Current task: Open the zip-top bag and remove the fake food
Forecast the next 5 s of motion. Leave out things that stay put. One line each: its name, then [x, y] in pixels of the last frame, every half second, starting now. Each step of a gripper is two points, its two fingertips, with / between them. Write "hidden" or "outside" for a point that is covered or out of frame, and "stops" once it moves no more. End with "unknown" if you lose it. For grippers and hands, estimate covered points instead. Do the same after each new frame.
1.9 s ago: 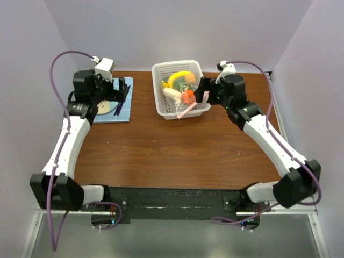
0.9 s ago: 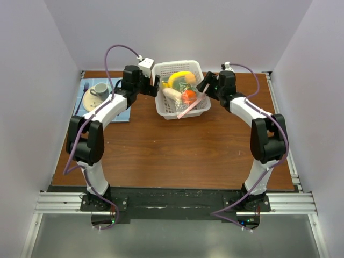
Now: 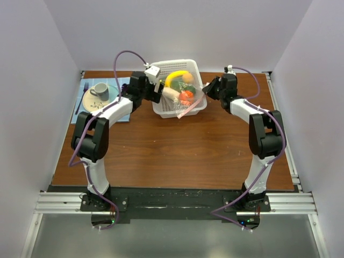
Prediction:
white perforated basket: [178, 88] [178, 88] [179, 98] [187, 117] [196, 136] stops
clear zip-top bag: [182, 91] [183, 92] [191, 91] [199, 104] [207, 118] [191, 91] [150, 110] [124, 125] [132, 133] [135, 136] [133, 131]
small orange pumpkin: [186, 97] [188, 95] [195, 93] [199, 108] [203, 124] [192, 108] [149, 127] [123, 142] [128, 146] [131, 148] [125, 140]
white radish with green leaves: [173, 95] [173, 95] [182, 103] [194, 118] [205, 134] [194, 98] [157, 118] [129, 133] [137, 137] [140, 139] [137, 135]
dark green avocado: [189, 89] [190, 87] [202, 91] [209, 102] [215, 113] [194, 77] [154, 101] [130, 118] [137, 126] [141, 128] [143, 126]
yellow banana: [175, 76] [175, 77] [183, 87] [192, 114] [202, 141] [176, 94] [143, 129] [114, 129] [139, 142] [147, 146] [141, 140]
yellow banana: [168, 86] [168, 87] [178, 98] [188, 118] [199, 139] [178, 106] hidden hidden [143, 150] [144, 150] hidden
small yellow-orange fruit: [188, 78] [188, 78] [197, 82] hidden hidden [181, 69] hidden hidden hidden hidden hidden
round green fruit: [177, 84] [178, 84] [186, 92] hidden hidden [182, 88] hidden hidden hidden hidden hidden
robot's left gripper: [146, 88]/[161, 95] [142, 91]/[157, 97] [151, 99]/[155, 101] [153, 132]/[158, 136] [160, 151]/[164, 166] [140, 100]/[153, 117] [82, 79]/[111, 96] [84, 111]/[109, 126] [99, 116]/[120, 133] [113, 119]/[129, 138] [125, 122]/[128, 126]
robot's right gripper: [203, 90]/[205, 90] [205, 85]/[205, 85] [209, 68]/[209, 68] [214, 79]/[214, 79] [212, 88]/[212, 88] [203, 57]/[203, 57] [138, 75]/[138, 75] [121, 97]/[121, 97] [123, 103]/[123, 103] [127, 104]/[127, 104] [131, 103]/[131, 103]

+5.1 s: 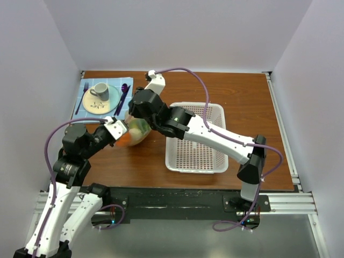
clear zip-top bag: [133, 129] [132, 138] [132, 139] [132, 153] [132, 148] [140, 157] [140, 155] [142, 150] [145, 150] [142, 151] [135, 147]
small orange pumpkin: [123, 138] [117, 147] [116, 148] [117, 159] [118, 157] [131, 169] [133, 168] [137, 163] [139, 164] [137, 164] [126, 159]
white radish with green leaves: [135, 133] [135, 146] [132, 147] [136, 161] [136, 157] [146, 161] [146, 159] [147, 153] [150, 154] [148, 154] [139, 152]
dark green avocado: [143, 125] [143, 136] [144, 137] [149, 154] [148, 147] [154, 149] [153, 146] [154, 138] [156, 139] [153, 139] [147, 140]
yellow banana: [140, 138] [138, 157] [134, 154] [136, 172] [138, 165] [153, 170] [154, 166] [156, 156] [158, 157] [157, 157] [149, 156]
yellow banana: hidden [142, 156] [137, 154] [141, 173] [140, 166] [152, 174] [153, 171] [155, 160] [156, 161] [155, 161] [149, 160]
robot's left gripper: [126, 121]/[127, 122] [120, 117]/[121, 118] [127, 129]/[128, 130] [129, 134]/[129, 136] [129, 134]/[130, 135] [124, 113]/[134, 137] [139, 121]/[144, 136] [141, 124]/[145, 138] [142, 115]/[150, 135] [136, 117]/[145, 142] [132, 113]/[141, 131]
robot's right gripper: [129, 103]/[134, 104] [143, 122]/[160, 111] [155, 120]/[163, 102] [153, 133]/[155, 114] [151, 124]/[150, 121] [150, 126]/[150, 126] [150, 125]/[150, 125] [152, 121]/[152, 121] [152, 122]/[152, 122] [145, 123]/[145, 123] [140, 122]/[140, 122]

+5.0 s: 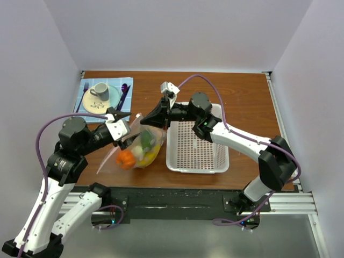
small orange pumpkin: [126, 159] [124, 156] [123, 153] [121, 155] [120, 157] [121, 157] [121, 157] [121, 157] [120, 157] [122, 152] [118, 150]
dark green avocado: [147, 140] [149, 141] [149, 143] [150, 147] [150, 149] [150, 149] [150, 149] [150, 149] [150, 148] [150, 141] [146, 140]
yellow banana: [149, 156] [148, 158] [147, 158] [145, 162] [144, 165] [144, 165] [144, 165] [144, 165] [144, 164] [145, 157] [138, 160]
yellow banana: [149, 160] [148, 160] [147, 161] [146, 165] [145, 168] [145, 168] [145, 168] [145, 168] [145, 167] [146, 160] [140, 163]
robot's left gripper: [132, 114]/[142, 132] [135, 120]/[136, 123] [139, 122]/[139, 122] [141, 127]/[141, 127] [140, 130]/[140, 130] [142, 117]/[147, 136] [149, 118]/[150, 123] [148, 121]/[150, 129] [149, 122]/[150, 124] [140, 120]/[141, 122] [116, 127]/[117, 129]
robot's right gripper: [140, 122]/[140, 122] [143, 123]/[143, 123] [147, 132]/[148, 121] [148, 129]/[149, 116] [146, 128]/[146, 128] [146, 128]/[146, 128] [146, 128]/[146, 128] [146, 128]/[146, 128] [146, 128]/[146, 128] [146, 121]/[146, 121] [148, 110]/[148, 110]

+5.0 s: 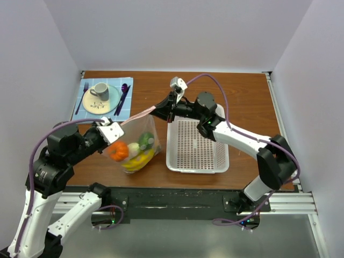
clear zip-top bag: [132, 141] [134, 133] [138, 124] [142, 127] [144, 130] [144, 132] [146, 145] [147, 151] [147, 154] [145, 157] [145, 156]
small orange pumpkin: [118, 150] [120, 141] [125, 133] [129, 135] [133, 137] [134, 140] [140, 151] [146, 159] [146, 163] [141, 164] [142, 163]
white radish with green leaves: [134, 149] [134, 138] [138, 129] [141, 132] [144, 135] [145, 138] [141, 152] [141, 154] [139, 155] [136, 156] [137, 154]
dark green avocado: [146, 140] [145, 130] [149, 123] [151, 125] [153, 127] [153, 128] hidden hidden hidden hidden hidden
yellow banana: [139, 160] [136, 151] [137, 142] [138, 145] [140, 147] [140, 149] [144, 155] [144, 144] [141, 140] [139, 139] [141, 137]
yellow banana: [140, 164] [138, 154] [139, 145] [140, 148] [141, 149] [141, 150] hidden [142, 145] [139, 146] [135, 148] [136, 147]
robot's left gripper: [116, 127]/[117, 129] [106, 122]/[108, 124] [107, 121]/[108, 123] [119, 129]/[121, 130] [128, 132]/[129, 134] [128, 132]/[129, 134] [131, 120]/[138, 136] [121, 127]/[133, 143] [121, 131]/[133, 144] [129, 141]/[129, 141] [92, 127]/[92, 127]
robot's right gripper: [148, 110]/[148, 110] [148, 100]/[148, 100] [156, 95]/[156, 95] [169, 103]/[176, 99] [156, 103]/[159, 99] [153, 112]/[156, 108] [144, 138]/[149, 132] [154, 162]/[165, 147] [149, 171]/[159, 155] [141, 178]/[150, 162] [146, 174]/[152, 164]

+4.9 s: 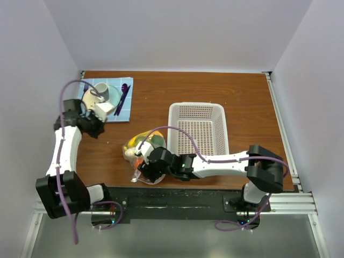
white perforated basket: [197, 138] [200, 137] [205, 136] [207, 135] stops
clear zip-top bag: [145, 157] [146, 154] [151, 153] [151, 154] [146, 154] [143, 159] [141, 160] [141, 154] [140, 153] [136, 156] [132, 158]
small orange pumpkin: [142, 163] hidden [160, 164] [165, 163] [173, 160] [191, 139] [202, 131] [212, 133] [215, 135] stops
white radish with green leaves: [136, 154] [141, 151] [146, 151] [146, 155] [141, 160] [136, 166] [135, 168] [139, 163] [142, 162] [136, 165] [128, 167]
dark green avocado: hidden [163, 143] [166, 147] [165, 153] [159, 161] [155, 164] [154, 164] [156, 158] hidden hidden hidden
yellow banana: [140, 138] [141, 133] [146, 131] [145, 133] [139, 134] [131, 136] [128, 137] [125, 139] [125, 140] [124, 142] [122, 144]
yellow banana: [136, 148] [137, 146] [141, 146] [142, 147] [140, 149] [133, 153] [129, 155] [132, 155] [133, 156] [129, 157] [123, 158]
small yellow-orange fruit: [157, 135] [157, 132] [161, 132] [161, 134] [156, 137] [146, 139] [142, 139] [140, 138] [140, 138] [138, 140] [135, 142]
round green fruit: [143, 144] [145, 140] [149, 140] [148, 141] [142, 143] [133, 146] [129, 148] [129, 149] [130, 150] [127, 152] [123, 153]
robot's left gripper: [104, 130]/[104, 130] [89, 124]/[90, 125] [128, 117]/[136, 128] [138, 125]/[146, 135] [137, 130]/[140, 133] [124, 134]/[125, 135] [121, 138]/[122, 139] [119, 139]/[120, 139] [119, 142]/[119, 143] [118, 144]/[118, 144] [118, 145]/[118, 145]
robot's right gripper: [144, 174]/[151, 163] [150, 175]/[157, 167] [163, 177]/[170, 170] [164, 180]/[170, 172] [170, 177]/[176, 169] [188, 149]/[198, 144] [184, 140]/[202, 132] [172, 167]/[175, 163] [158, 165]/[164, 157] [148, 169]/[158, 153] [138, 175]/[147, 158]

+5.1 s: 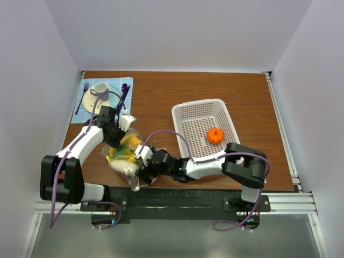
clear zip-top bag: [131, 159] [131, 161] [132, 162] [131, 163] [131, 163] [132, 165] [133, 166] [131, 166] [128, 165] [122, 164] [121, 163]
white radish with green leaves: [127, 167] [132, 171] [152, 176] [173, 144] [187, 127] [184, 122] [190, 134] [190, 136] stops
dark green avocado: hidden hidden [162, 162] [186, 132] hidden hidden hidden [205, 124] [204, 124] [206, 125] [209, 127]
yellow banana: [122, 144] [121, 145] [120, 145] [120, 144] [120, 144] [121, 145] [121, 145] [120, 145] [119, 146] [117, 148] [117, 148]
yellow banana: [123, 159] [125, 161] [123, 165] [122, 167] [122, 167] [123, 169] [125, 170] [124, 170] [122, 170] [114, 170] [112, 171]
small yellow-orange fruit: [135, 142] [135, 144] [134, 148] [135, 150] [135, 152] [137, 155] [138, 156] [137, 156] [137, 156] hidden hidden
round green fruit: [123, 153] [123, 154] [120, 156] [120, 157] [120, 157] [121, 158] [123, 158] [122, 158] [120, 158] [115, 159] [114, 160]
robot's right gripper: [139, 176]/[147, 159] [147, 174]/[152, 164] [160, 171]/[166, 160] [181, 145]/[191, 137] [201, 120]/[214, 118] [195, 123]/[214, 120] [175, 144]/[186, 136] [162, 167]/[163, 164] [143, 181]/[152, 164] [125, 177]/[133, 159] [124, 176]/[129, 165]

